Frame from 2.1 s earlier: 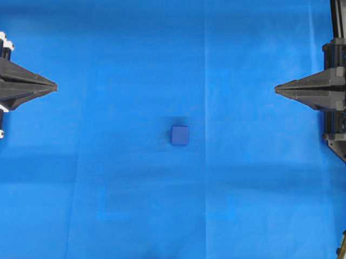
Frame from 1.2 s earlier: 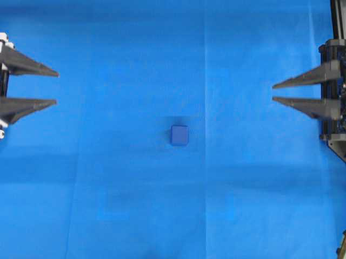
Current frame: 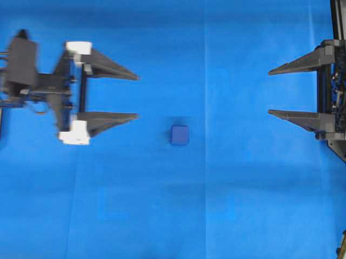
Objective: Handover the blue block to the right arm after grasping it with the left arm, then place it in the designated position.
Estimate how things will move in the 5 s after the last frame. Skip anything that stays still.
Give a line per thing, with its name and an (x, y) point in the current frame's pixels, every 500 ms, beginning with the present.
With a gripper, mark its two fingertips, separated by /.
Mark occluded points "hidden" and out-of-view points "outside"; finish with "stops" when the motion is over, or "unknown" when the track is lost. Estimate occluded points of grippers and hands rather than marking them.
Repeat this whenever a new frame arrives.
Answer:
robot's left gripper: (135, 72)/(132, 120) (204, 78)/(203, 126) (207, 84)/(207, 130) (199, 99)/(199, 142) (196, 103)/(195, 146) (196, 103)/(195, 146) (196, 103)/(195, 146) (195, 105)/(194, 147) (188, 121)/(187, 157) (183, 128)/(183, 162) (183, 135)/(182, 154)
robot's right gripper: (275, 117)/(272, 68) (274, 116)/(271, 67) (274, 116)/(271, 67) (274, 115)/(271, 66) (273, 116)/(270, 67) (273, 116)/(270, 67) (273, 116)/(270, 67) (273, 116)/(270, 68) (269, 117)/(267, 69) stops

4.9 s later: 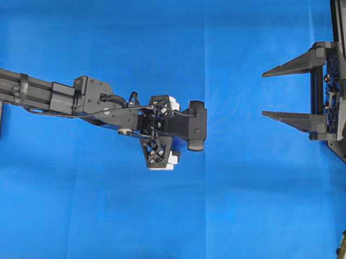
blue block: (180, 135) (180, 135) (178, 132) (178, 121) (179, 117) (179, 117) (179, 117) (179, 117) (177, 116) (167, 111) (153, 105)
robot's left gripper: (183, 130)/(182, 160) (183, 134)/(183, 152) (182, 128)/(182, 149) (183, 117)/(183, 140) (185, 111)/(185, 136) (185, 111)/(185, 136) (185, 111)/(184, 136) (185, 112)/(184, 136) (184, 111)/(183, 135) (177, 103)/(176, 129) (163, 96)/(161, 123)

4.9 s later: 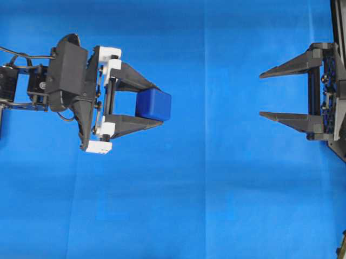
robot's right gripper: (265, 119)/(262, 71) (265, 118)/(262, 71) (264, 122)/(262, 72) (264, 119)/(268, 80) (264, 119)/(273, 95) (264, 120)/(273, 96) (263, 120)/(272, 96) (262, 120)/(270, 96) (234, 123)/(237, 99) (186, 122)/(178, 99) (153, 119)/(139, 96)

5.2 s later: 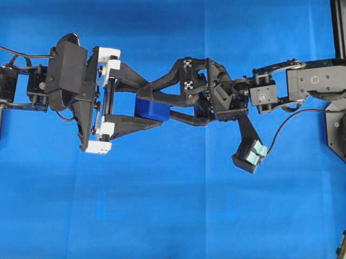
blue block: (152, 105) (152, 105) (152, 105) (155, 106) (173, 104) (212, 101) (218, 102) (218, 103) (218, 101) (219, 99) (219, 99)
robot's left gripper: (163, 96)/(161, 124) (163, 97)/(161, 124) (163, 96)/(161, 124) (164, 85)/(160, 135) (164, 86)/(160, 135) (163, 85)/(160, 134) (163, 85)/(160, 134) (163, 85)/(160, 134) (164, 86)/(160, 135) (163, 90)/(159, 139) (163, 91)/(159, 140)
robot's right gripper: (153, 119)/(139, 95) (152, 113)/(143, 100) (152, 113)/(143, 100) (152, 111)/(143, 98) (174, 111)/(167, 97) (215, 106)/(211, 92) (216, 107)/(211, 94) (216, 110)/(211, 92) (215, 116)/(212, 88) stops

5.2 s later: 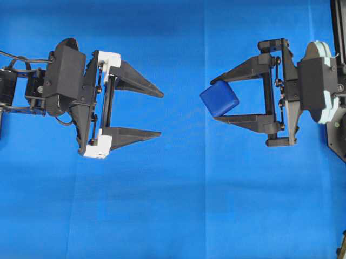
blue block: (220, 99) (220, 99) (221, 100) (224, 101) (228, 105) (227, 106) (217, 112) (187, 127) (172, 131) (167, 133) (167, 134)
robot's right gripper: (217, 115)/(214, 88) (217, 116)/(214, 88) (217, 116)/(215, 88) (221, 118)/(220, 92) (225, 121)/(224, 96) (225, 121)/(224, 96) (214, 128)/(213, 104) (185, 143)/(184, 122) (167, 147)/(166, 128) (164, 146)/(164, 128) (163, 146)/(165, 127)

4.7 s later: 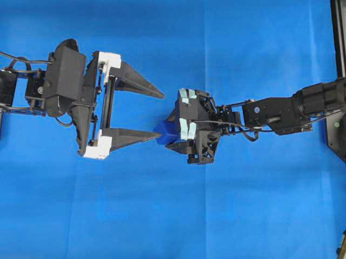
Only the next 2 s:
blue block: (167, 133) (168, 135) (163, 139) stops
robot's right gripper: (164, 146)/(165, 128) (163, 154)/(165, 120) (165, 150)/(167, 118) (186, 136)/(188, 96) (219, 123)/(219, 79)

